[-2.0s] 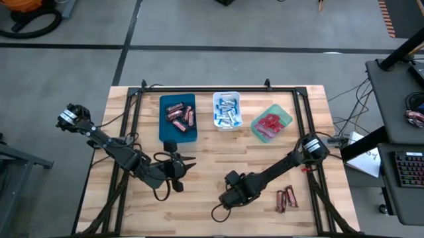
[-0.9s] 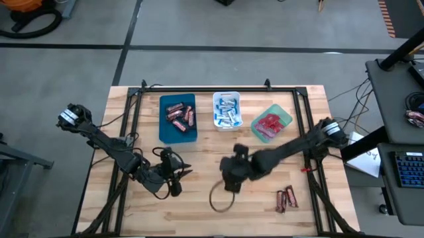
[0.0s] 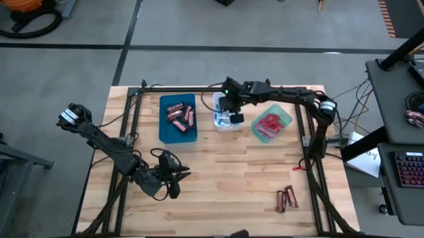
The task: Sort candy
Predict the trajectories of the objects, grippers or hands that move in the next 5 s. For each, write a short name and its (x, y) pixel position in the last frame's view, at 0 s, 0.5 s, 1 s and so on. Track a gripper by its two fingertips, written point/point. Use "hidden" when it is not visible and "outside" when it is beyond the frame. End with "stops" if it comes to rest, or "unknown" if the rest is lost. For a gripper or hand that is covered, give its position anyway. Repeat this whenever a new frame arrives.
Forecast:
robot's left gripper: (189, 169)/(190, 173) (189, 169)/(190, 172) (189, 168)/(190, 171) (189, 163)/(190, 166) (190, 159)/(191, 163) (192, 161)/(193, 165) (194, 155)/(195, 158) (198, 153)/(198, 156) (203, 158)/(203, 161) (203, 174)/(202, 177) (206, 184)/(205, 186)
robot's right gripper: (227, 108)/(226, 105) (223, 108)/(223, 105) (223, 108)/(223, 102) (229, 123)/(231, 118) (241, 163)/(242, 158) (264, 186)/(265, 180) (274, 198)/(282, 192) (279, 208)/(288, 204) (276, 208)/(285, 205) (279, 206)/(281, 206) (262, 201)/(263, 200)

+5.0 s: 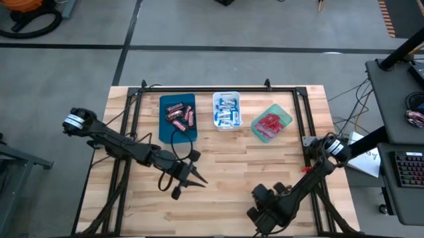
brown wrapped candy bar: hidden (239, 180) (232, 165) (230, 163) (230, 163) (214, 148) (199, 134) (185, 122) (180, 122) (177, 128) (177, 128)
robot's left gripper: (206, 184)/(205, 186) (213, 178)/(212, 181) (216, 170)/(216, 176) (219, 155)/(221, 163) (223, 158)/(224, 164) (224, 160)/(224, 160) (216, 144)/(216, 144) (185, 111)/(185, 111) (182, 117)/(182, 117) (179, 115)/(181, 116) (176, 108)/(180, 113)
robot's right gripper: (262, 201)/(263, 200) (240, 180)/(240, 179) (232, 164)/(232, 163) (231, 163)/(231, 162) (230, 163)/(231, 162) (229, 165)/(231, 162) (229, 163)/(232, 156) (229, 156)/(232, 149) (229, 156)/(232, 149) (229, 157)/(232, 150) (234, 165)/(237, 159)

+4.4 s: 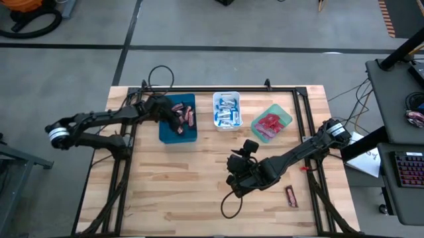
robot's left gripper: (180, 115)/(180, 116) (177, 109)/(180, 113) (188, 124)/(191, 129) (195, 140)/(197, 146) (196, 144)/(197, 150) stops
robot's right gripper: (229, 157)/(232, 150) (231, 162)/(234, 155) (255, 184)/(258, 177) (278, 194)/(283, 189) (286, 199)/(291, 195) (288, 196)/(290, 195) (278, 198)/(278, 198) (287, 200)/(289, 198) (283, 201)/(289, 195) (280, 197)/(282, 194) (278, 196)/(278, 196)

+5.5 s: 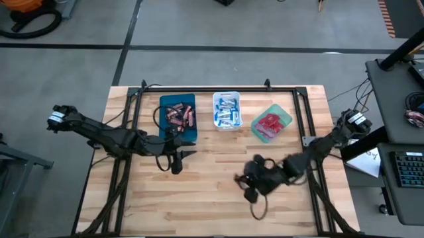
brown wrapped candy bar: (238, 181) (212, 150) (201, 126) (196, 124) (192, 123) (206, 132) (206, 132) (206, 132) (206, 132) (204, 139) (206, 147)
robot's left gripper: (196, 145)/(197, 151) (188, 148)/(189, 154) (178, 142)/(180, 148) (171, 136)/(173, 142) (173, 138)/(174, 144) (175, 141)/(176, 147) stops
robot's right gripper: (240, 180)/(240, 179) (213, 150)/(213, 149) (203, 125)/(203, 125) (188, 122)/(188, 122) (195, 125)/(195, 125) (206, 131)/(206, 130) (207, 133)/(208, 132) (206, 137)/(206, 137) (204, 135)/(205, 135) (203, 142)/(203, 142) (210, 157)/(210, 157)

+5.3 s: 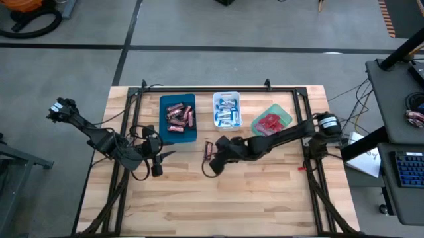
brown wrapped candy bar: (208, 151) (208, 151) (208, 150) hidden hidden hidden hidden hidden (194, 133) (186, 124) (182, 129)
robot's left gripper: (175, 144)/(176, 151) (174, 145)/(175, 151) (168, 153)/(169, 160) (168, 154)/(168, 161) (168, 154)/(168, 161) (168, 154)/(168, 161) (168, 154)/(168, 161) (167, 153)/(167, 160) (165, 149)/(166, 156) stops
robot's right gripper: (215, 157)/(215, 156) (217, 153)/(217, 153) (211, 152)/(216, 149) (204, 153)/(211, 150) (205, 151)/(211, 148) (204, 152)/(210, 149) (205, 152)/(207, 151) (204, 153)/(206, 151) (199, 134)/(200, 131) (186, 124)/(187, 122) (184, 128)/(185, 124)

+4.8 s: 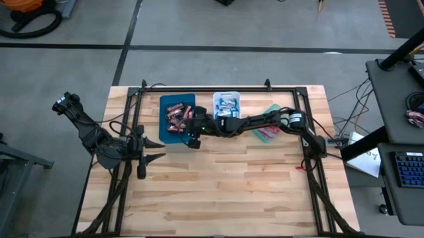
brown wrapped candy bar: (184, 126) (178, 136) stops
robot's left gripper: (165, 147)/(166, 154) (165, 146)/(166, 153) (170, 152)/(170, 158) (175, 158)/(174, 160) (174, 141)/(174, 141) (165, 142)/(165, 142) (167, 146)/(167, 146) (170, 147)/(170, 147) stops
robot's right gripper: (184, 127)/(185, 123) (184, 129)/(186, 122) (195, 148)/(195, 142) (230, 151)/(230, 145) (254, 142)/(254, 137) (269, 138)/(269, 134) (268, 142)/(268, 139) stops

